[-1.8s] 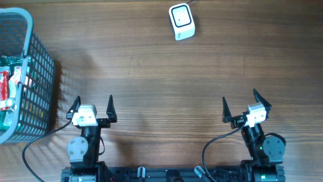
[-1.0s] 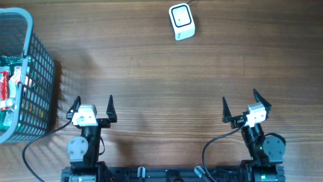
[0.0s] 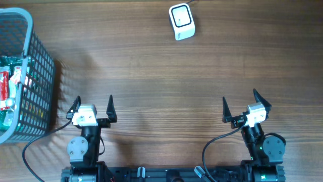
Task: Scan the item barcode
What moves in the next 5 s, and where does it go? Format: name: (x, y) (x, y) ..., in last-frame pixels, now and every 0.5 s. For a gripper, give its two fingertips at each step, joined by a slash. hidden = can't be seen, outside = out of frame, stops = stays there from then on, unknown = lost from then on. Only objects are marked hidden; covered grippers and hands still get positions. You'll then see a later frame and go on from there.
small green cup with pink tissue pack top: (24, 80) (24, 80) (24, 80) (24, 80) hidden (24, 80) (24, 80) (24, 80) hidden (0, 42) (78, 49)
robot's left gripper: (82, 99)/(109, 97) (82, 99)/(109, 97) (82, 94)/(110, 95) (67, 91)/(100, 94) (58, 71)/(90, 67) (1, 70)/(27, 47) outside/(16, 60) (21, 88)/(38, 73) (33, 90)/(42, 82) outside (61, 50)/(75, 44)

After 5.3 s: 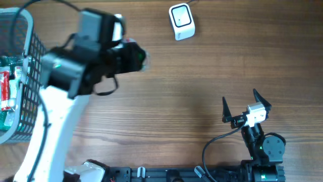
small green cup with pink tissue pack top: (136, 55) (167, 70) (197, 85) (203, 88) stops
yellow bottle with silver cap: (26, 107) (26, 107) (26, 107) (26, 107) (26, 107) (26, 107) (26, 107) (24, 106) (38, 92) (79, 61) (119, 59)
robot's left gripper: (122, 58)/(137, 56) (174, 70)/(187, 68) (198, 87)/(210, 85) (194, 84)/(219, 85) (55, 45)/(78, 23) outside (7, 116)/(25, 96) (22, 117)/(34, 103) outside (16, 41)/(22, 35) (149, 58)/(156, 56)

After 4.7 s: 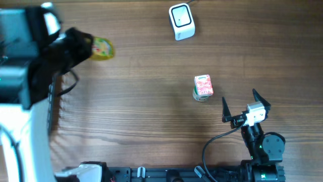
yellow bottle with silver cap: (95, 48) (136, 67) (176, 86) stops
robot's left gripper: (83, 48)/(90, 44) (157, 59)/(163, 57) (171, 77)/(177, 75) (166, 84)/(184, 77) (157, 55)/(183, 46) (92, 37)/(123, 29) outside/(1, 10) outside outside/(10, 81) (5, 97)/(31, 98) (19, 98)/(25, 97)

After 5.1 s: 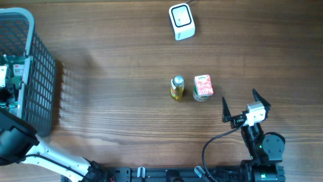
green 3M gloves package: (15, 90) (24, 53) (70, 53) (131, 91) (131, 95) (130, 95) (133, 95) (134, 95) stops
robot's left gripper: (21, 96)/(23, 96) outside (87, 44)/(89, 44) (130, 90)/(132, 90) (120, 89)/(144, 86) (94, 91)/(117, 82) (80, 103)/(100, 91) (73, 83)/(95, 70) (62, 84)/(86, 70) stops

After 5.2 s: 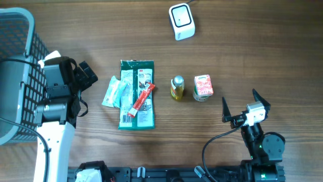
yellow bottle with silver cap: (177, 88) (177, 88) (177, 88) (177, 88) (177, 88) (177, 88) (177, 88) (177, 88) (176, 86) (177, 75) (184, 58)
robot's right gripper: (224, 98)/(251, 90) (224, 98)/(251, 90) (224, 98)/(251, 90) (224, 98)/(252, 90) (219, 100)/(240, 96) (218, 68)/(232, 70) (169, 76)/(189, 68) (168, 87)/(186, 80) (172, 88)/(182, 84) (182, 64)/(187, 64) (197, 51)/(197, 55)

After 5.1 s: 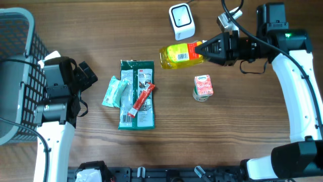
yellow bottle with silver cap: (186, 55) (189, 34) (192, 14) (187, 8) (180, 10) hidden hidden (267, 76) stops
robot's right gripper: (197, 50)/(197, 53) (219, 10)/(228, 10) (183, 7)/(189, 1) (175, 13)/(180, 8) (170, 18)/(174, 13) outside (274, 59)/(283, 61) (257, 71)/(281, 78) (250, 51)/(270, 54) (200, 82)/(209, 81) (192, 88)/(214, 86)

